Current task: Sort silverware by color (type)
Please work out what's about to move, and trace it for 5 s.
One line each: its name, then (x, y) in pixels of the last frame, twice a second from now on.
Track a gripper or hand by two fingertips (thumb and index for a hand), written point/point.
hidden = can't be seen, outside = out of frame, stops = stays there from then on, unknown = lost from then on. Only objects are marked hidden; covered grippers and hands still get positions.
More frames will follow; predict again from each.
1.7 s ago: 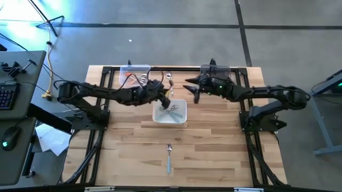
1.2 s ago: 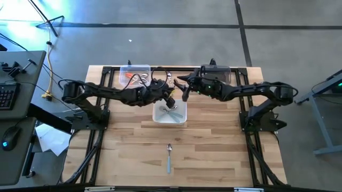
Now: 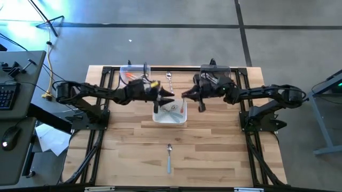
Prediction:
orange-handled spoon: (183, 105) (185, 112) (186, 113) (186, 114) (188, 109) (180, 96) hidden hidden (137, 78) hidden (135, 77)
robot's left gripper: (175, 96)/(175, 101) (186, 106)/(183, 112) (190, 110)/(187, 115) (191, 112)/(189, 115) (192, 111)/(192, 111) (190, 106)/(190, 106) (155, 83)/(155, 83) (137, 71)/(137, 71) (136, 72)/(136, 72) (136, 75)/(136, 76) (133, 69)/(134, 72)
robot's right gripper: (182, 94)/(182, 94) (185, 107)/(185, 106) (186, 108)/(186, 108) (186, 108)/(186, 108) (185, 107)/(185, 105) (186, 106)/(184, 98) (185, 97)/(185, 93) (185, 96)/(185, 96) stops

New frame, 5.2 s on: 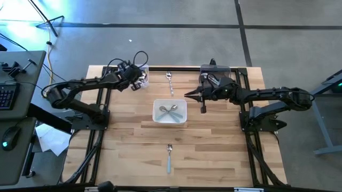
gray-handled spoon: (170, 83) (170, 83) (170, 83) (170, 83) (170, 83) (172, 82) (175, 81) (170, 79) (172, 104) (174, 111) (176, 111)
robot's left gripper: (132, 70)/(133, 73) (148, 85)/(148, 85) (151, 99)/(151, 99) (149, 99)/(149, 99) (149, 101)/(149, 101) (150, 102)/(150, 102) (149, 102)/(149, 102) (150, 103)/(150, 103) (153, 106)/(153, 107) (172, 109)/(170, 115) (181, 112)/(179, 118)
robot's right gripper: (185, 95)/(185, 95) (182, 87)/(182, 87) (184, 84)/(185, 82) (174, 81)/(178, 78) (171, 86)/(176, 83) (173, 88)/(178, 85) (181, 85)/(181, 84) (178, 84)/(178, 84) (175, 109)/(175, 109) (180, 118)/(180, 118) (178, 116)/(178, 116)

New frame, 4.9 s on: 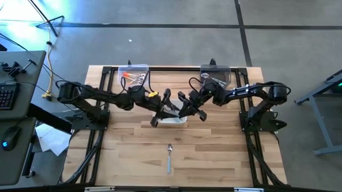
gray-handled spoon: (176, 112) (176, 109) (176, 97) (170, 83) (169, 80) (172, 77) (178, 73) (190, 73) (205, 76) (215, 79) (214, 81)
robot's left gripper: (180, 111)/(178, 117) (180, 112)/(180, 112) (181, 96)/(181, 97) (172, 79)/(172, 79) (171, 76)/(171, 76) (171, 76)/(171, 76) (172, 76)/(174, 80) (174, 87)/(175, 91) (174, 90)/(175, 95) (174, 90)/(175, 94) (175, 94)/(175, 98)
robot's right gripper: (179, 117)/(178, 116) (177, 113)/(177, 112) (183, 93)/(184, 87) (180, 89)/(186, 81) (170, 86)/(176, 79) (173, 80)/(173, 79) (177, 77)/(178, 76) (211, 81)/(211, 81) (220, 84)/(220, 84) (219, 83)/(219, 83) (219, 80)/(221, 78)

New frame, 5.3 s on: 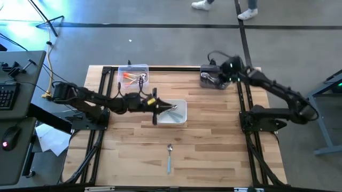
blue-handled spoon: (169, 158) (169, 158) (169, 158) (169, 158) (171, 158) (172, 158) (170, 157) (165, 156) (160, 155) hidden hidden
robot's left gripper: (173, 105)/(173, 107) (167, 129)/(167, 129) (169, 151)/(171, 154) (169, 152)/(173, 156) (167, 149)/(169, 151) (170, 150)/(175, 153) (167, 148)/(173, 153) (158, 149)/(163, 153) (158, 153)/(160, 154) (157, 145)/(158, 145) (167, 115)/(167, 115)
robot's right gripper: (216, 76)/(217, 75) (207, 88)/(207, 87) (206, 87)/(206, 87) (207, 84)/(207, 84) stops

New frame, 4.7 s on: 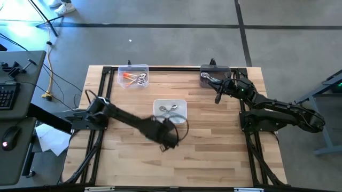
robot's left gripper: (160, 132)/(160, 133) (172, 107)/(172, 107) (171, 109)/(171, 109) (172, 108)/(172, 108) (173, 109)/(174, 112) (177, 106)/(177, 109) (167, 101)/(167, 101) (152, 101)/(152, 101) (143, 101)/(143, 101) (138, 98)/(138, 98) (133, 96)/(133, 96)
robot's right gripper: (208, 82)/(208, 82) (208, 82)/(208, 82) (208, 83)/(208, 83) (208, 83)/(208, 83) (208, 83)/(208, 83) (207, 87)/(207, 87) (205, 98)/(205, 98) (209, 108)/(209, 108) (214, 107)/(214, 107) stops

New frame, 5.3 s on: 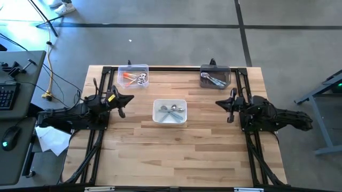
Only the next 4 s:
gloved hand: outside outside outside outside outside outside (1, 142)/(9, 132) (2, 135)/(11, 129) (2, 135)/(11, 129)

